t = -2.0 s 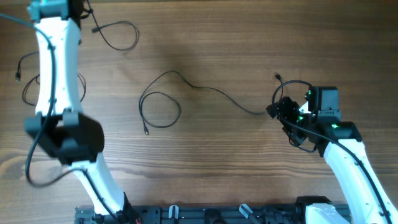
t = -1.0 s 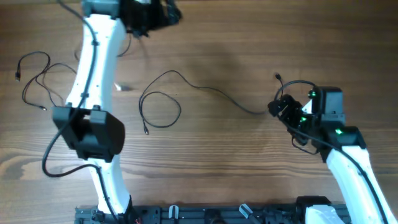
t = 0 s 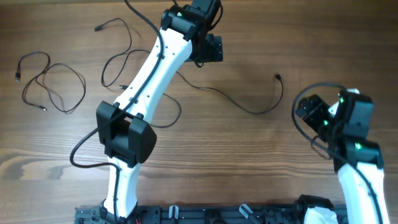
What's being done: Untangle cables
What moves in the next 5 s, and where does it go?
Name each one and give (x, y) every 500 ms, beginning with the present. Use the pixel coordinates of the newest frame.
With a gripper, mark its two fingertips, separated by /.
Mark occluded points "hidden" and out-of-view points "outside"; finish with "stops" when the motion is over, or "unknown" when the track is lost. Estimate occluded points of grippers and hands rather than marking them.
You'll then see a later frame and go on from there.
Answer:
long black cable: (194, 101) (192, 99) (190, 96) (176, 99) (157, 98) (159, 102) (162, 105) (162, 105) (162, 105) (162, 106) (155, 111)
robot's left gripper: (182, 58)/(214, 56) (108, 41)/(141, 26) (47, 56)/(78, 30) (45, 54)/(74, 25) (44, 56)/(73, 27) (57, 57)/(84, 28) (136, 79)/(164, 60) (173, 104)/(196, 94) (173, 103)/(191, 95) (181, 101)/(181, 101) (165, 97)/(165, 97)
robot's right gripper: (301, 100)/(320, 117) (264, 96)/(274, 102) (256, 79)/(256, 79) (229, 91)/(229, 91) (157, 119)/(158, 118) (150, 130)/(172, 114) (253, 82)/(285, 92) (260, 99)/(293, 109) stops

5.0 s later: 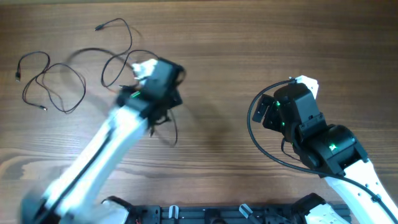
long black cable: (155, 111) (130, 119) (104, 127) (83, 134) (78, 139) stops
robot's left gripper: (165, 97)/(165, 97) (63, 135)/(63, 135) (48, 134)/(48, 134) (76, 156)/(66, 132) (77, 98)/(74, 67) (124, 77)/(136, 53) (121, 75)/(148, 62) (62, 124)/(95, 105) (72, 170)/(106, 149) (57, 202)/(88, 180) (56, 208)/(86, 188)

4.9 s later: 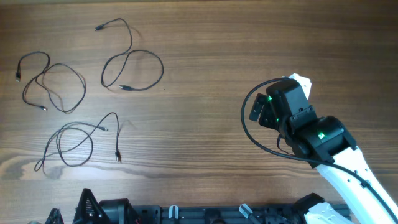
robot's left gripper: (56, 208)/(86, 188) (51, 192)/(81, 172) (65, 144)/(92, 126) (79, 128)/(103, 113) (87, 126)/(114, 114) (99, 122)/(129, 116) (103, 124)/(133, 119) (103, 124)/(133, 118) (97, 123)/(128, 117) stops

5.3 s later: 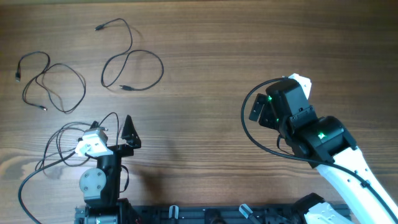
robot's right gripper: (257, 102)/(290, 112) (265, 101)/(294, 112) (306, 109)/(327, 124) (308, 109)/(326, 120) (310, 107)/(328, 116) (299, 110)/(325, 117) (293, 111)/(322, 115) (288, 113)/(320, 114) stops

